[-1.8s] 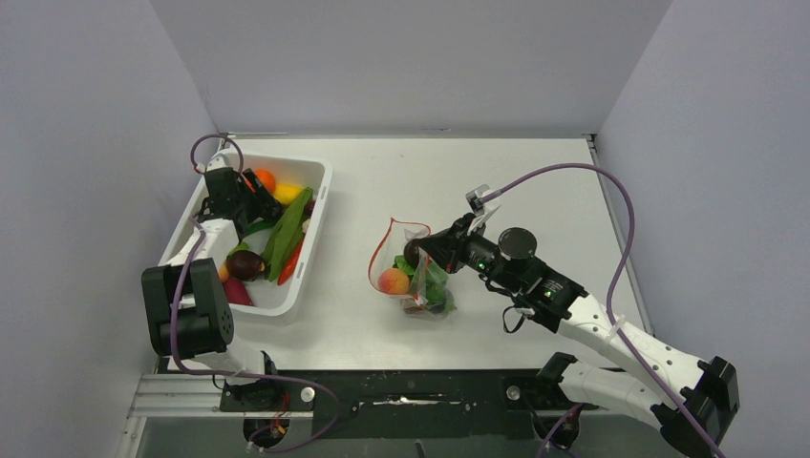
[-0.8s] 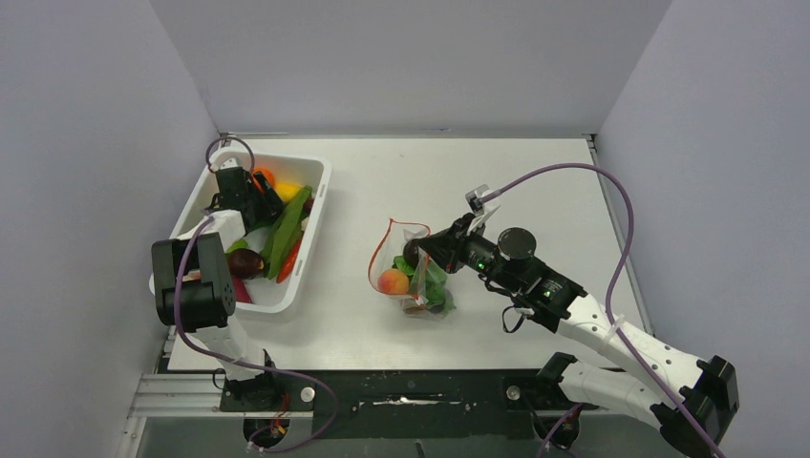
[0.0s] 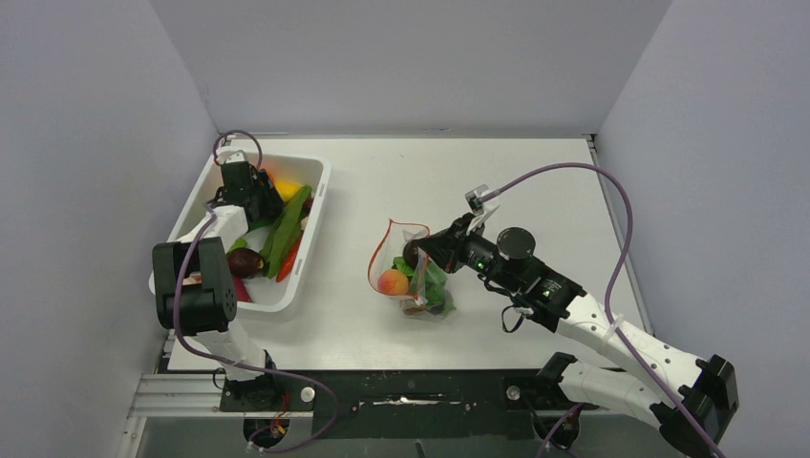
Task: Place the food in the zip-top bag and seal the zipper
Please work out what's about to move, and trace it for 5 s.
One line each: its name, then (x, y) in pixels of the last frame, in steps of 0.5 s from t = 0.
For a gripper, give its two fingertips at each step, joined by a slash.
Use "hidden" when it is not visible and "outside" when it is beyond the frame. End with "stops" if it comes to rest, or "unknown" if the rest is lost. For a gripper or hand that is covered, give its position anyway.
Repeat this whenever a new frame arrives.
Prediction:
dark purple plum: hidden hidden (299, 196) (332, 216) (372, 240) (387, 249) (388, 250) (400, 253) (402, 250) (404, 246) (406, 243)
robot's left gripper: (260, 210)/(277, 202) (262, 206)/(280, 197) (277, 197)/(296, 191) (319, 216)/(337, 216) (363, 238)/(379, 243) (377, 247)/(394, 255) (374, 245)/(393, 253) (373, 243)/(395, 253) (365, 236)/(388, 244) (374, 237)/(392, 244) (376, 243)/(388, 247)

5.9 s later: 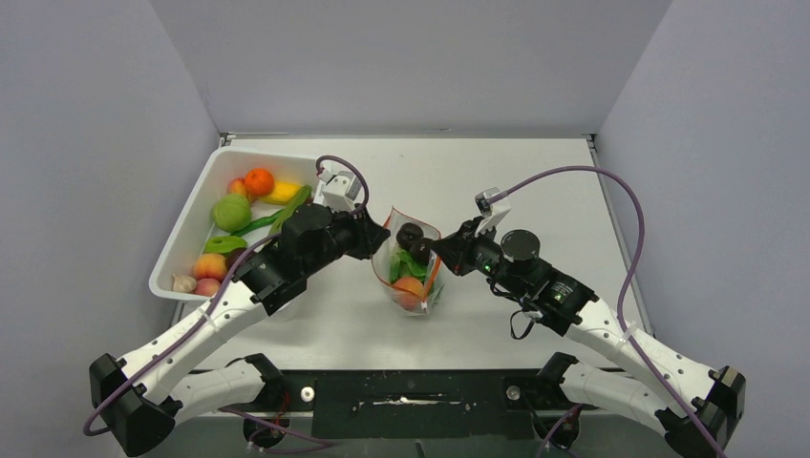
clear zip-top bag with red zipper: (409, 262) (414, 268) (423, 276) stops
dark purple plum: (410, 237) (420, 241) (427, 246) stops
orange: (259, 182) hidden hidden (259, 182) (259, 183) (260, 183) (259, 188) (265, 201) (268, 205) stops
peach: (408, 292) (413, 296) (423, 302) stops
green lettuce: (413, 269) (425, 278) (440, 288) stops
robot's left gripper: (385, 229)/(388, 230) (350, 209)/(374, 213) (273, 198)/(298, 192) (245, 194)/(270, 184) (238, 178)/(263, 168) (247, 178)/(265, 171) (248, 178)/(262, 172) (245, 186)/(265, 177) (251, 196)/(272, 187) (256, 203)/(278, 196) (258, 202)/(278, 196)

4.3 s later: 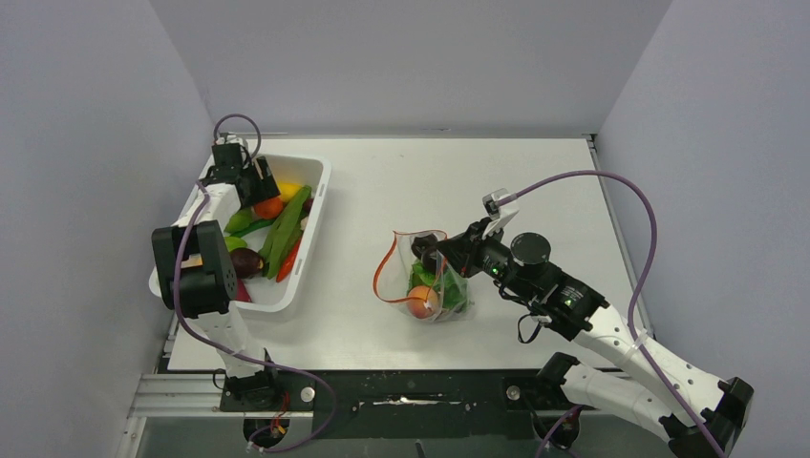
orange: (268, 205) (271, 205) (270, 205) (281, 205) (303, 206) (331, 210) (374, 237) (383, 252) (385, 267) (388, 275) (392, 277)
peach: (423, 301) (424, 301) (424, 301) (422, 301) (417, 301) (410, 299) (407, 296) (405, 295) (406, 297) (409, 298) (413, 298)
robot's left gripper: (253, 202)/(275, 194) (258, 202)/(278, 196) (256, 202)/(276, 196) (258, 197)/(278, 191) (278, 199)/(297, 195) (316, 202)/(331, 202) (364, 225)/(377, 234) (374, 239)/(386, 251) (382, 247)/(393, 270) (378, 241)/(386, 275) (398, 277)/(397, 307)
robot's right gripper: (439, 242)/(439, 242) (443, 240)/(443, 240) (442, 242)/(442, 242) (439, 243)/(439, 243) (428, 242)/(428, 242) (420, 239)/(420, 239) (418, 237)/(418, 237) (418, 236)/(418, 236) (416, 238)/(416, 238) (421, 239)/(421, 239) (423, 239)/(423, 239)

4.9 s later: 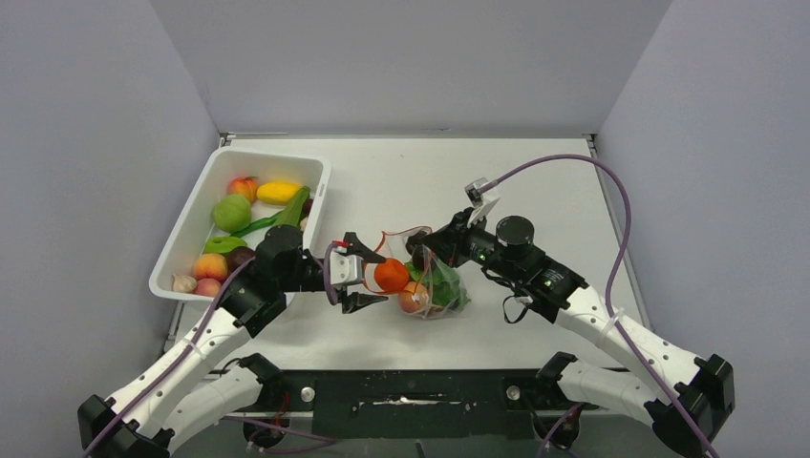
clear zip-top bag with red zipper: (418, 273) (417, 275) (415, 270) (417, 266) (418, 264) (419, 264) (418, 278) (416, 285) (415, 286) stops
peach: (413, 297) (416, 300) (418, 293) (421, 285) (421, 281) (421, 279) (420, 295) (418, 305) stops
green lettuce: (438, 285) (437, 284) (437, 283) (438, 289) (436, 295) (433, 297) (428, 310) (427, 317) (428, 318) (428, 317) (423, 312)
robot's left gripper: (387, 263)/(389, 295) (409, 291)/(407, 315) (413, 299)/(413, 299) (416, 280)/(416, 280) (418, 264)/(418, 264) (420, 262)/(420, 262) (418, 259)/(419, 268) (426, 271)/(425, 292) (431, 276)/(429, 294) (428, 289)/(427, 292) (426, 283)/(426, 283)
robot's right gripper: (424, 237)/(424, 237) (420, 241)/(420, 241) (422, 238)/(429, 234) (458, 243)/(472, 228) (437, 272)/(447, 256) (427, 272)/(431, 265) (427, 277)/(427, 277) (421, 295)/(421, 295) (421, 294)/(421, 294) (421, 294)/(421, 294) (429, 285)/(429, 285)

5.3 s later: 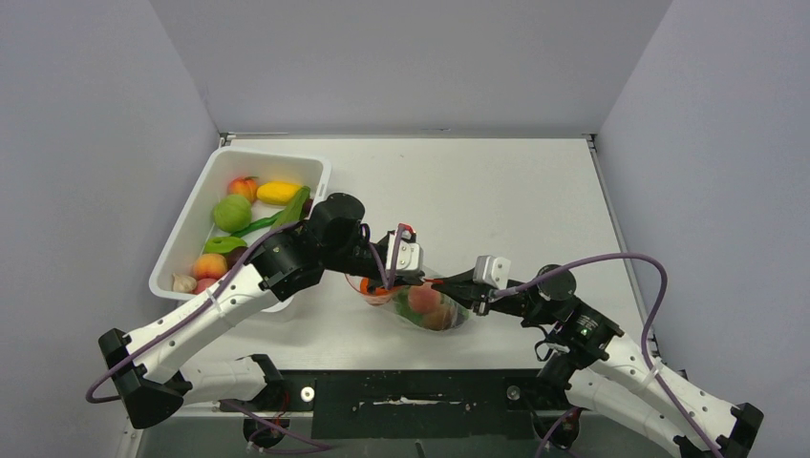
clear zip-top bag with red zipper: (409, 295) (409, 295) (407, 291) (409, 289) (414, 289) (418, 288) (420, 282) (428, 280) (435, 279) (446, 288) (449, 289)
dark purple plum: hidden hidden hidden hidden hidden (412, 277) (417, 272) (425, 271) (433, 269) (441, 277) (442, 278)
orange: (376, 288) (377, 289) (375, 288) (379, 291) (386, 294) (392, 297) (395, 290) (403, 287) (411, 284) (419, 293) (421, 292)
peach: (424, 299) (424, 299) (425, 294) (431, 286) (439, 278) (447, 269) (451, 264) (458, 261) (466, 259) (476, 267) (478, 265)
green lettuce: (419, 307) (419, 307) (417, 304) (419, 303) (422, 305) (425, 306) (429, 297) (435, 294) (442, 292) (454, 304) (457, 307)
robot's left gripper: (423, 279)/(423, 279) (419, 279)/(419, 279) (419, 278)/(419, 279) (416, 272)/(416, 273) (408, 268)/(408, 268) (405, 265)/(405, 265) (396, 265)/(396, 266) (389, 268)/(390, 269) (382, 274)/(382, 275) (385, 282)/(385, 283) (386, 271)/(386, 272)
robot's right gripper: (432, 281)/(432, 281) (424, 285)/(427, 276) (422, 277)/(422, 277) (432, 268)/(432, 268) (444, 258)/(444, 258) (461, 244)/(461, 244) (468, 240)/(468, 240) (477, 237)/(477, 237) (488, 234)/(488, 234) (495, 246)/(495, 246) (493, 242)/(493, 242)

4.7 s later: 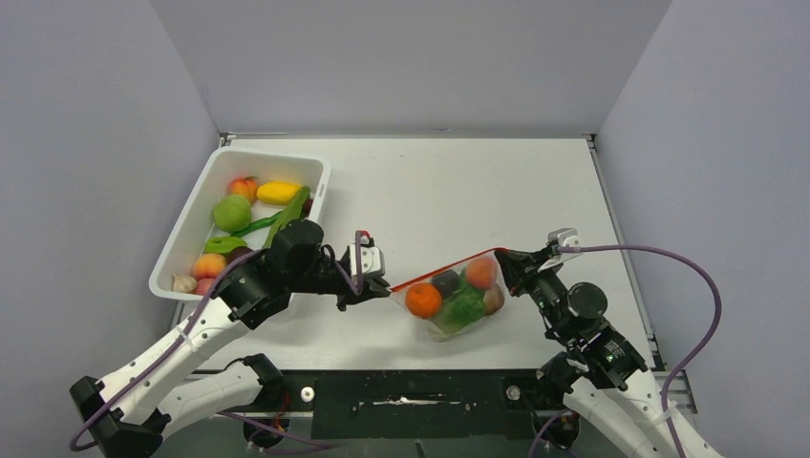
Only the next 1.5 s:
clear zip-top bag with red zipper: (452, 294) (447, 285) (453, 269) (455, 264)
dark purple plum: (446, 283) (439, 273) (425, 274) (425, 262)
orange: (423, 300) (420, 286) (425, 254) (427, 238)
peach: (481, 272) (475, 259) (482, 250) (483, 246)
green lettuce: (461, 311) (453, 304) (451, 285) (449, 271)
robot's left gripper: (389, 290)/(389, 291) (386, 266)/(386, 267) (369, 245)/(377, 254) (351, 226)/(375, 240)
robot's right gripper: (498, 248)/(498, 248) (491, 235)/(491, 235) (493, 221)/(500, 219) (488, 219)/(526, 211)

